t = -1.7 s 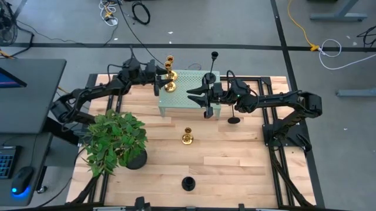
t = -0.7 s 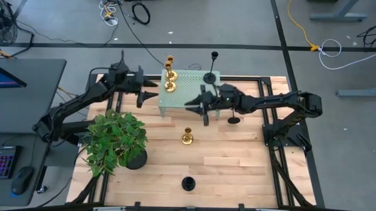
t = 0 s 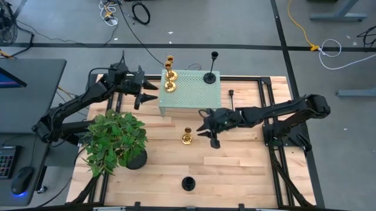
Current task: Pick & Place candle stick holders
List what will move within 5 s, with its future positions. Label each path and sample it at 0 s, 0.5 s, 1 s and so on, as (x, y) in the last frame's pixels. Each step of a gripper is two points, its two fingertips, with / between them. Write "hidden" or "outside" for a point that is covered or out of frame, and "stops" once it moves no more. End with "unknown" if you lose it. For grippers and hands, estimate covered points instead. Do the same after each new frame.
short gold candlestick holder: (187, 136) (187, 136) (187, 136) (187, 134) (187, 132) (187, 124) (187, 107) (187, 93) (182, 92) (179, 91) (179, 91)
robot's left gripper: (159, 90)/(158, 97) (159, 89)/(158, 97) (159, 89)/(158, 97) (159, 89)/(158, 97) (159, 89)/(158, 97) (159, 89)/(158, 97) (160, 90)/(159, 98) (164, 89)/(162, 98) (167, 87)/(166, 97) (175, 87)/(175, 96) (183, 87)/(182, 96)
robot's right gripper: (197, 135)/(197, 132) (194, 136)/(194, 133) (188, 138)/(189, 133) (185, 135)/(186, 130) (185, 133)/(185, 132) (188, 119)/(188, 119) (198, 96)/(198, 96) (183, 90)/(183, 90) (177, 89)/(177, 88) stops

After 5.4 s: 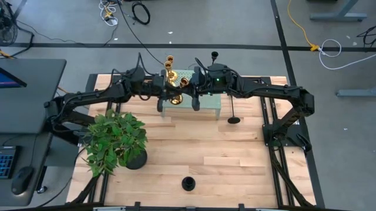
short gold candlestick holder: (179, 92) (179, 92) (175, 91) (170, 91) stops
robot's left gripper: (183, 91)/(182, 93) (182, 92)/(182, 93) (179, 89)/(179, 90) (170, 90)/(170, 90) (167, 91)/(167, 92) (169, 91)/(169, 91) (172, 92)/(172, 92) (171, 91)/(172, 94) (170, 88)/(171, 96) (169, 88)/(170, 96) (162, 90)/(163, 99)
robot's right gripper: (178, 89)/(178, 89) (178, 90)/(178, 89) (185, 93)/(185, 87) (195, 94)/(196, 89) (198, 93)/(199, 88) (198, 91)/(198, 87) (198, 91)/(199, 87) (199, 91)/(199, 87) (200, 91)/(201, 86) (210, 87)/(212, 83) (227, 86)/(230, 83)

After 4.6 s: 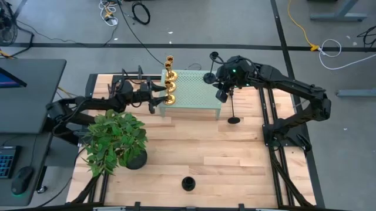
tall black candlestick holder: (233, 108) (233, 108) (233, 108) (233, 108) (233, 108) (233, 108) (235, 108) (236, 107) (237, 94) (237, 78) (236, 72)
robot's left gripper: (168, 88)/(169, 96) (161, 91)/(162, 99) (159, 92)/(160, 100) stops
robot's right gripper: (214, 85)/(215, 82) (230, 89)/(232, 86) (232, 104)/(235, 103) (231, 107)/(234, 107) (231, 107)/(234, 107) (231, 108)/(234, 108) (232, 109)/(235, 109) (234, 108)/(234, 108) (231, 98)/(231, 98) (234, 79)/(234, 79) (233, 71)/(233, 71)

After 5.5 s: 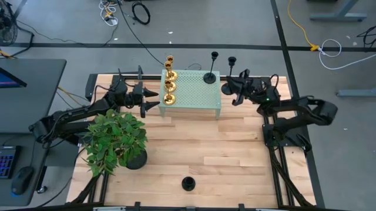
tall black candlestick holder: (229, 77) (222, 77) (214, 78) (209, 78) (208, 78) (206, 79) (207, 80) (209, 81) (210, 82) stops
robot's right gripper: (226, 78)/(226, 78) (210, 79)/(210, 79) (208, 78)/(208, 78) (207, 79)/(207, 78) (204, 80)/(204, 80) (203, 81)/(203, 81) (203, 82)/(204, 80) (203, 83)/(204, 80) (203, 83)/(204, 80) (208, 83)/(209, 77) (218, 86)/(219, 80)

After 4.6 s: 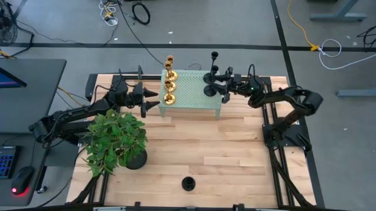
short black candlestick holder: (189, 183) (189, 183) (189, 183) (189, 183) (189, 183) (189, 183) (189, 183) (189, 183) (190, 185) (191, 182) (193, 160)
robot's right gripper: (210, 83)/(211, 77) (220, 86)/(221, 80) (219, 117)/(217, 111) (218, 136)/(215, 129) (209, 157)/(207, 151) (199, 179)/(196, 172) (192, 188)/(189, 180) (189, 191)/(185, 183) (186, 189)/(185, 188) (186, 184)/(185, 184) (187, 159)/(187, 159)

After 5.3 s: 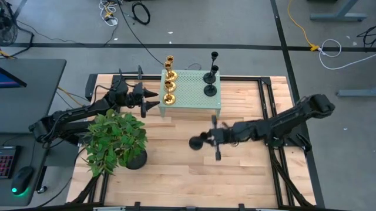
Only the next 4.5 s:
short black candlestick holder: (198, 141) (210, 112) (214, 95) (214, 94) stops
robot's right gripper: (195, 140)/(195, 140) (208, 107)/(208, 107) (212, 89)/(212, 89) (211, 87)/(211, 87) (210, 88)/(210, 88) stops

